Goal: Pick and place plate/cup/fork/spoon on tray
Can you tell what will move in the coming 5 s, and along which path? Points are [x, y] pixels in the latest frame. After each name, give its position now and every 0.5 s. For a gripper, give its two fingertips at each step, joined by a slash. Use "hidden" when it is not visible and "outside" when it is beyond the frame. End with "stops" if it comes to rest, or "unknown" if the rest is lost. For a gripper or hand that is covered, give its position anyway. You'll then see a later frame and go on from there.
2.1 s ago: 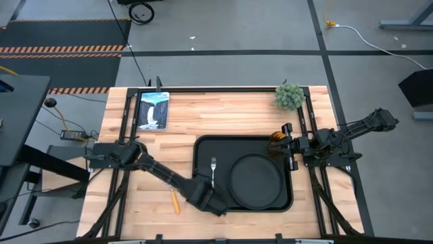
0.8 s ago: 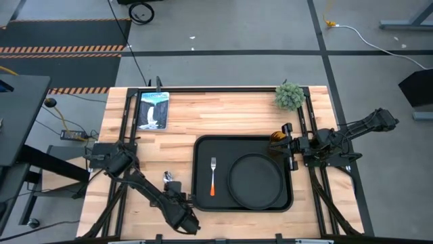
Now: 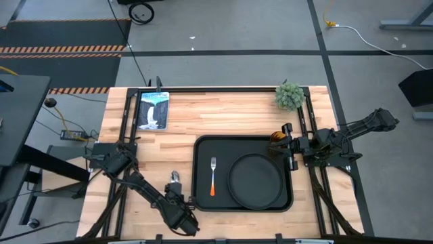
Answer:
spoon with yellow-orange handle: [176, 192] [179, 193] [179, 193] [179, 193] [180, 193] [185, 191] [195, 186] [204, 181] [211, 179] [212, 180] [208, 180]
robot's left gripper: [173, 199]/[175, 199] [179, 193]/[179, 193] [175, 190]/[181, 190] [177, 193]/[182, 193] [180, 193]/[181, 194] [180, 188]/[182, 189] [198, 171]/[200, 172] [208, 173]/[210, 173] [209, 174]/[215, 175] [208, 176]/[214, 178] [206, 174]/[211, 177]

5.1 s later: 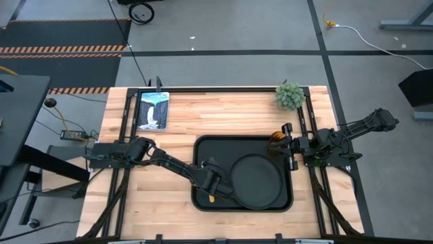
robot's left gripper: [206, 174]/[211, 177] [214, 168]/[219, 171] [215, 169]/[220, 172] [215, 174]/[219, 177] [214, 179]/[219, 182] [215, 181]/[220, 184] [204, 173]/[209, 177] [202, 170]/[205, 175] [201, 165]/[205, 169] [202, 166]/[206, 170] [226, 148]/[228, 153]

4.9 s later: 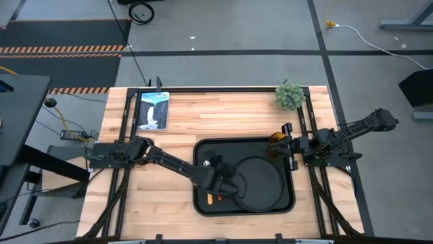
robot's left gripper: [221, 155]/[223, 161] [235, 131]/[234, 136] [213, 130]/[211, 136] [201, 139]/[200, 146] [185, 159]/[185, 166] [183, 161]/[183, 168] [184, 154]/[184, 156] [181, 153]/[181, 153] [179, 151]/[179, 152] [177, 149]/[177, 149] [175, 158]/[175, 158]

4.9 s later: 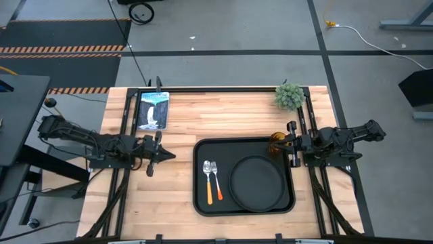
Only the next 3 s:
robot's left gripper: [175, 155]/[175, 156] [172, 162]/[172, 162] stops

